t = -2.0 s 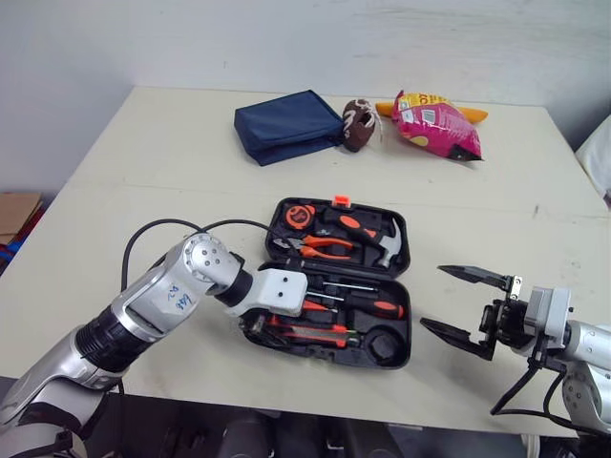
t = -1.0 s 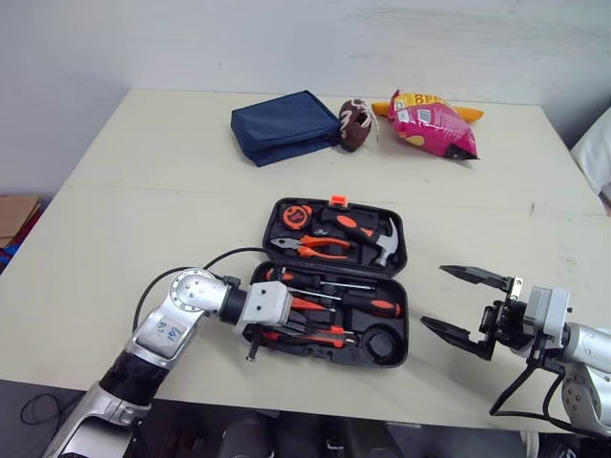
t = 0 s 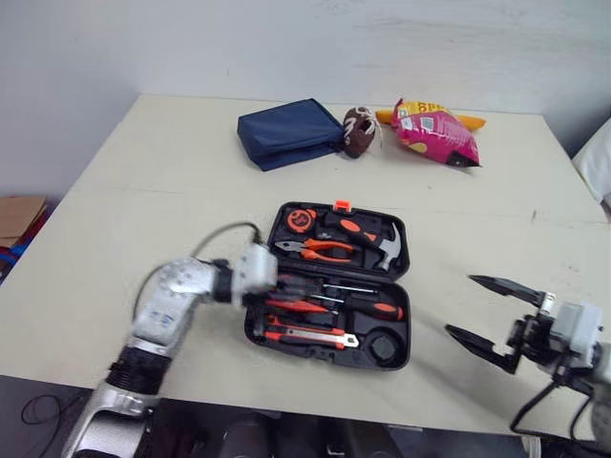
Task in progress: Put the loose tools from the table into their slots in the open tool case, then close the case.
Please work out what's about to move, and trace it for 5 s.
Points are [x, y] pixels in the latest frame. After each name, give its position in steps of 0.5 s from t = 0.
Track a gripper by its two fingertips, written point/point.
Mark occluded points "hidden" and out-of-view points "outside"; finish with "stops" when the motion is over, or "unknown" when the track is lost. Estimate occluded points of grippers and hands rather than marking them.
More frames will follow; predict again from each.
black tape roll: hidden [542, 341] [542, 341] [542, 341] [525, 333] [482, 315] [407, 327] [381, 340] [386, 346] [382, 347] [380, 345]
left gripper: [313, 288]/[310, 295] [129, 233]/[158, 265] [143, 220]/[173, 254] [264, 237]/[272, 292] [306, 258]/[305, 322] [308, 256]/[308, 323] [306, 263]/[303, 330] [304, 269]/[299, 335] [304, 267]/[300, 333] [305, 265]/[302, 330] [306, 264]/[305, 328]
right gripper: [468, 277]/[445, 326] outside [609, 320]/[598, 360] [561, 314]/[531, 349] [531, 327]/[512, 355] [480, 318]/[473, 334] [402, 335]/[398, 347] [378, 351]/[373, 363] [386, 356]/[381, 368] stops

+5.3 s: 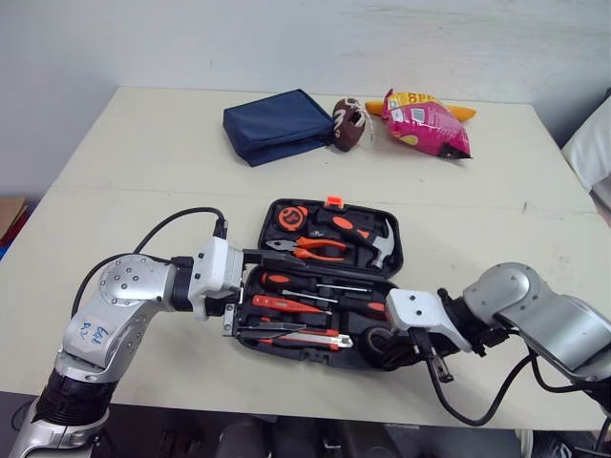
left gripper: [307, 263]/[306, 326] [307, 266]/[306, 329] [304, 269]/[301, 334] [272, 263]/[278, 318] [258, 259]/[266, 295] [267, 261]/[269, 275] [264, 262]/[264, 267] [260, 252]/[260, 257] [264, 228]/[264, 234] [280, 228]/[280, 234] [277, 232]/[277, 238]
right gripper: [381, 353]/[377, 364] [375, 347]/[387, 382] [368, 343]/[375, 365] [367, 333]/[368, 340] [374, 313]/[374, 319] [381, 288]/[381, 295] [383, 275]/[383, 281] [382, 264]/[383, 270] [384, 245]/[385, 251] [380, 246]/[382, 252] [379, 244]/[380, 250]

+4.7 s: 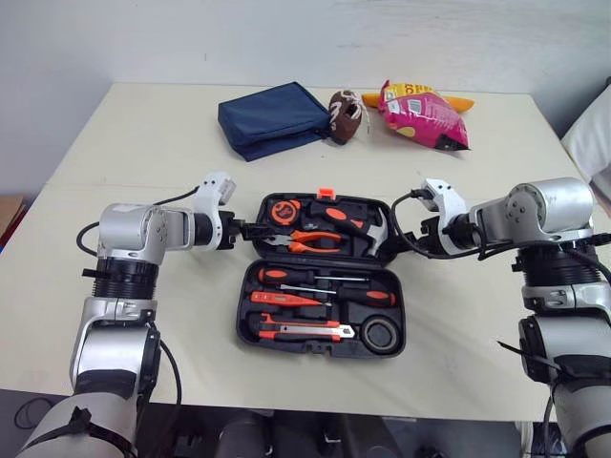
black tool case: [323, 277] [323, 274] [327, 243] [332, 254] [330, 287] [330, 287] [330, 287] [325, 282] [319, 276] [313, 269] [313, 269]
orange utility knife: [305, 330] [306, 327] [305, 307] [313, 302] hidden hidden hidden hidden hidden hidden hidden
black tape roll: [380, 334] [379, 331] [377, 313] [384, 304] hidden hidden hidden hidden hidden hidden hidden
left gripper: [280, 229]/[280, 235] [275, 235]/[275, 240] [265, 206]/[267, 211] [262, 220]/[264, 226] [190, 232]/[216, 272] [232, 231]/[246, 255] [273, 231]/[276, 239] [292, 230]/[292, 234] [305, 228]/[305, 233] [318, 226]/[318, 231] [348, 243]/[348, 248]
right gripper: [380, 246]/[382, 252] [378, 242]/[379, 248] [391, 219]/[390, 225] [403, 227]/[399, 233] [446, 245]/[420, 284] [419, 287]/[404, 311] [392, 329]/[389, 338] [386, 316]/[385, 322] [385, 289]/[384, 294] [385, 261]/[384, 267] [369, 266]/[368, 271]

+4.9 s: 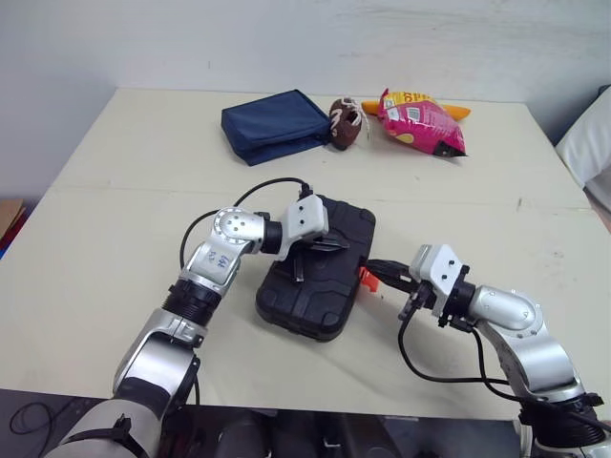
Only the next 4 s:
left gripper: [349, 243]/[349, 248] [345, 242]/[345, 247] [339, 246]/[339, 251] [336, 246]/[336, 251] [337, 249]/[337, 254] [333, 249]/[333, 254] [327, 250]/[327, 255] [305, 242]/[305, 248] [126, 220]/[159, 251]
right gripper: [365, 261]/[364, 266] [387, 283]/[386, 288] [364, 285]/[363, 290] [352, 290]/[351, 295] [353, 292]/[352, 297] [351, 287]/[350, 292] [351, 276]/[351, 281] [368, 261]/[368, 266] [489, 211]/[466, 256]

